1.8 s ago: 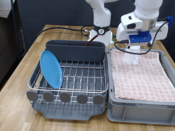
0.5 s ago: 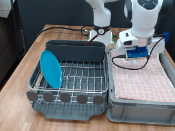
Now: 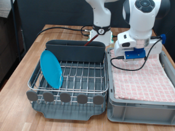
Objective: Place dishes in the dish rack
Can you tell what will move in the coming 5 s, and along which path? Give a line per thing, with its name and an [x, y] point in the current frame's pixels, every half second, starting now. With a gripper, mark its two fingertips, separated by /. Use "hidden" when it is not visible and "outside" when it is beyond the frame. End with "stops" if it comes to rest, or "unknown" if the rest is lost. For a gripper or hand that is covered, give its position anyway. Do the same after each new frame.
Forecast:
white mug: [132, 55] [132, 55] [129, 52] [122, 47] [113, 43] [111, 47] [113, 53] [116, 66] [114, 76] [109, 79] [104, 82]
gripper: [127, 61]/[144, 59] [130, 61]/[138, 60] [130, 60]/[132, 60] [125, 51]/[126, 51] [113, 46]/[115, 46] [112, 48]/[114, 48] [116, 55]/[118, 55] [119, 70]/[121, 70] [117, 81]/[119, 81] [110, 87]/[112, 87] [102, 89]/[104, 90]

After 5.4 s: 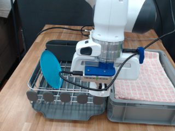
white mug: [100, 85] [100, 89] [99, 88] [99, 82] [99, 84] [99, 86] [98, 91] [97, 96] [97, 100] [98, 106] [99, 106]
gripper: [101, 89]/[103, 89] [101, 93]/[103, 93] [100, 95]/[102, 95] [99, 81]/[101, 81] [98, 81]/[100, 82] [99, 90]/[101, 90] [98, 96]/[101, 96] [97, 101]/[99, 101] [96, 104]/[98, 104] [95, 103]/[102, 102] [90, 96]/[112, 92]

